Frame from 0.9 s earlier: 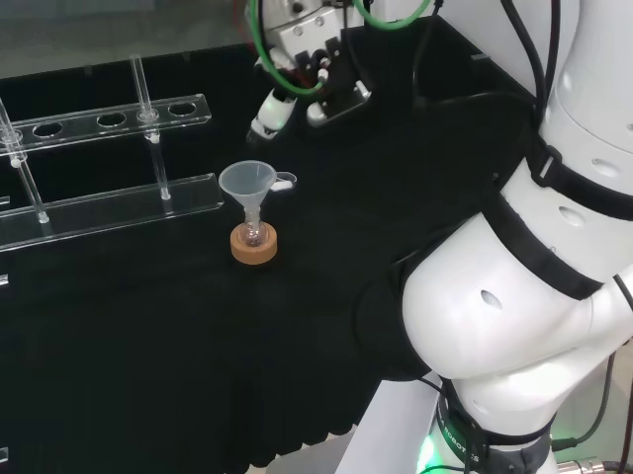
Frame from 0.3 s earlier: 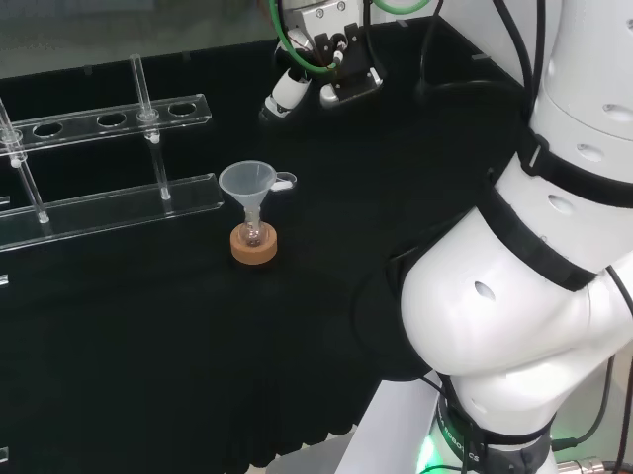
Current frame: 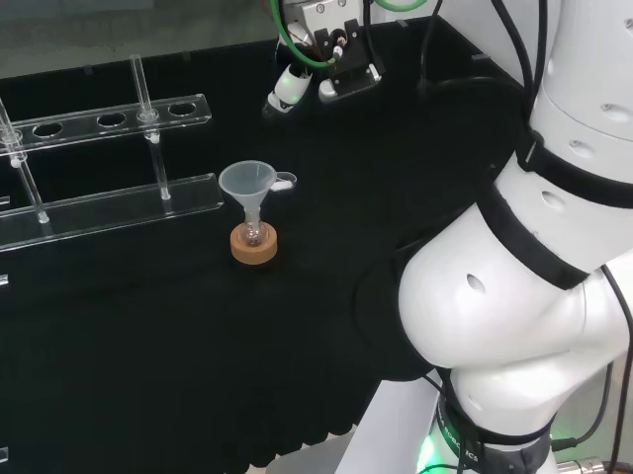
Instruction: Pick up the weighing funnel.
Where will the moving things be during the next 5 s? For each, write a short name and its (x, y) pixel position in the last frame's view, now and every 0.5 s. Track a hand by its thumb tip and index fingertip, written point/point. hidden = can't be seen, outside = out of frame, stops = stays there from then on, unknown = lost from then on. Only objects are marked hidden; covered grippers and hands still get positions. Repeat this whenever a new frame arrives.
white and black robot hand: (268, 115)/(322, 106) (285, 120)/(333, 112) (278, 148)/(322, 138) (281, 166)/(325, 155) (281, 183)/(323, 172) (280, 193)/(318, 182) (280, 196)/(316, 186) (280, 197)/(315, 187) (279, 199)/(313, 189) (277, 200)/(310, 191) (276, 201)/(308, 193)

